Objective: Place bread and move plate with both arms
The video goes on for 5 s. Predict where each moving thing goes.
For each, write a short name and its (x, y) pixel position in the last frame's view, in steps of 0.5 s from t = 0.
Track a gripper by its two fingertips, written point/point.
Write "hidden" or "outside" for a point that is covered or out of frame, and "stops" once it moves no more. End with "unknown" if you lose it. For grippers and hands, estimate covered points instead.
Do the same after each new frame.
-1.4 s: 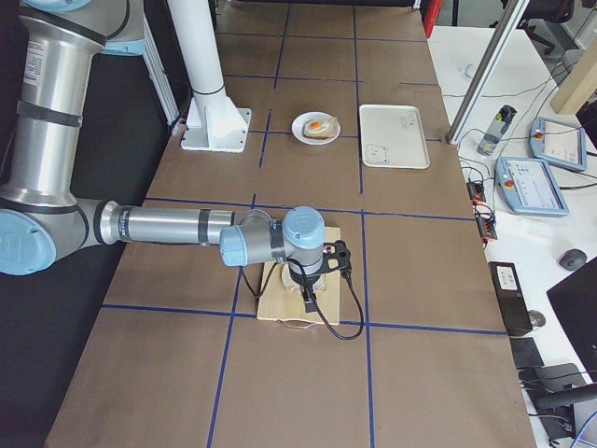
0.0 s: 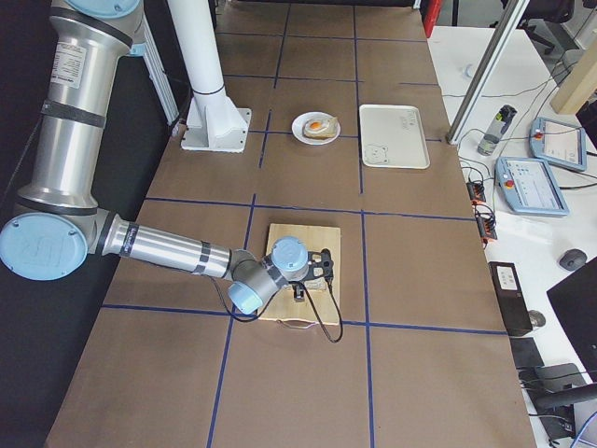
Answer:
plain bread slice: (304, 278) (304, 278) (304, 278) (304, 278) (306, 269) (312, 252) (330, 213) (332, 169) (332, 125) (322, 117) (319, 118)
left gripper: (299, 300)/(301, 270) (299, 300)/(301, 270) (298, 300)/(301, 271) (298, 300)/(300, 272) (299, 293)/(302, 263) (304, 276)/(309, 245) (320, 234)/(325, 205) (325, 185)/(329, 162) (329, 136)/(331, 119) (318, 126)/(319, 110) (313, 128)/(315, 110)

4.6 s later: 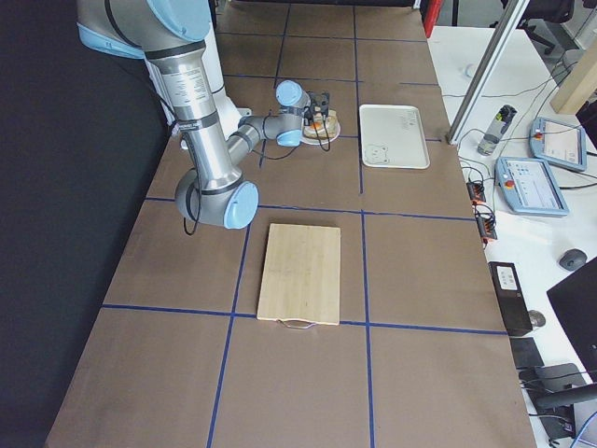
left gripper: (315, 125)/(317, 109) (313, 129)/(315, 111) (310, 133)/(312, 112) (317, 141)/(319, 122) (335, 154)/(337, 140) (351, 175)/(352, 165) (357, 216)/(358, 209) (342, 274)/(342, 266) (328, 297)/(327, 289) (314, 309)/(313, 301) (307, 314)/(306, 307)
right gripper: outside outside outside outside outside outside (337, 21)/(337, 17) (334, 39)/(334, 35) (327, 61)/(328, 56) (319, 85)/(322, 79) (315, 100)/(318, 94)

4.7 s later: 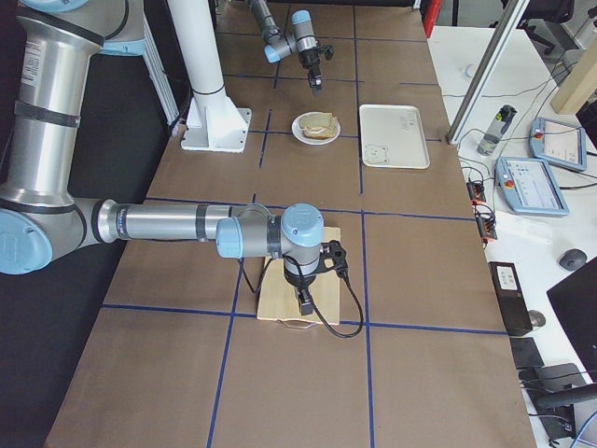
plain bread slice: (317, 122) (317, 122) (317, 122) (317, 122) (317, 122) (317, 122) (318, 121) (320, 119) (322, 117) (331, 116) (354, 117)
white plate with egg toast: (316, 128) (316, 128) (316, 128) (316, 128) (316, 128) (316, 128) (317, 127) (319, 125) (321, 123) (330, 123) (354, 124)
right gripper: (315, 96)/(319, 90) (314, 104)/(318, 97) (313, 111)/(316, 105) (314, 113)/(316, 107) (315, 115)/(316, 110) (315, 115)/(316, 112) (316, 114)/(317, 111) (317, 111)/(318, 108) (318, 108)/(318, 105) (325, 107)/(326, 105) (344, 109)/(346, 107)

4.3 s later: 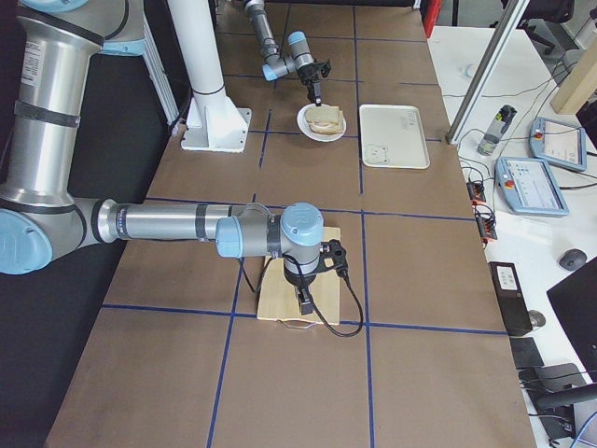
plain bread slice: (323, 116) (346, 117) (368, 118) (391, 119) (392, 122) stops
white plate with egg toast: (322, 122) (345, 123) (368, 125) (391, 126) stops
right gripper: (318, 106)/(319, 104) (337, 108)/(339, 106) (356, 110)/(359, 108) (375, 112)/(378, 111) (376, 112)/(383, 108) (376, 113)/(386, 105) (374, 104)/(384, 96) (368, 85)/(374, 78) (363, 65)/(364, 60) (355, 42)/(355, 39) outside

